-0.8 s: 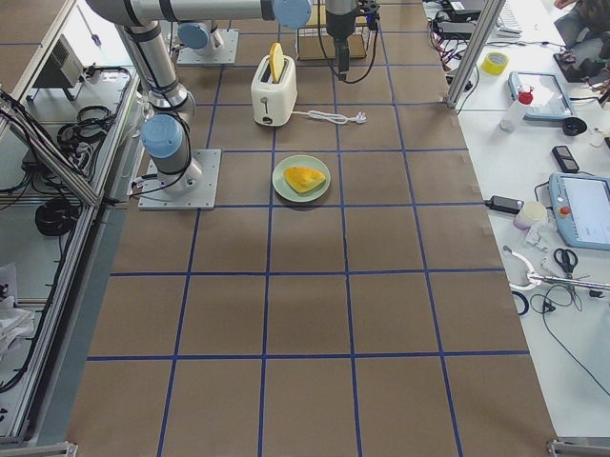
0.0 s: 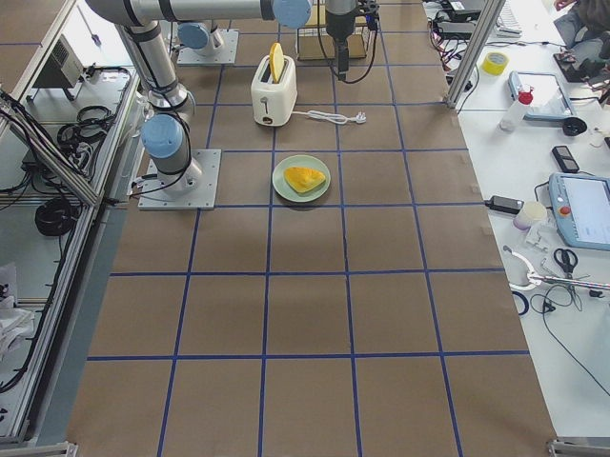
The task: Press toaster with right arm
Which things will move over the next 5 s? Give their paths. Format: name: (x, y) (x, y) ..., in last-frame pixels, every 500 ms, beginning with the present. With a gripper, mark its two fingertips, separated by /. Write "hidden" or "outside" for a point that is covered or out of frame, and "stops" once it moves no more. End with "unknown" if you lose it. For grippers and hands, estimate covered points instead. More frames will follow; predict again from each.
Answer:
robot gripper: (341, 79)/(344, 79) (332, 79)/(335, 79) (310, 82)/(312, 82) (295, 84)/(298, 84) (292, 86)/(295, 86) (290, 87)/(293, 87) (281, 95)/(284, 95) (268, 106)/(271, 106) (266, 104)/(269, 105) stops

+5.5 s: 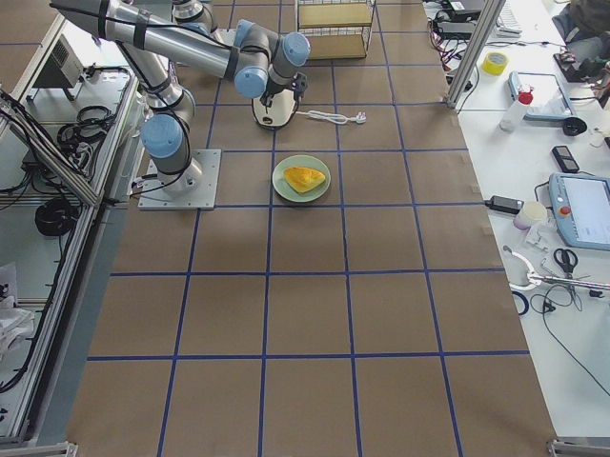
robot gripper: (263, 103)/(266, 104) (264, 105)/(266, 106) (265, 107)/(268, 108) (267, 110)/(270, 111) (275, 110)/(278, 111) (287, 103)/(290, 104) (303, 91)/(306, 91) (319, 79)/(322, 79) (334, 78)/(337, 78) (345, 78)/(347, 78) (343, 78)/(346, 78)

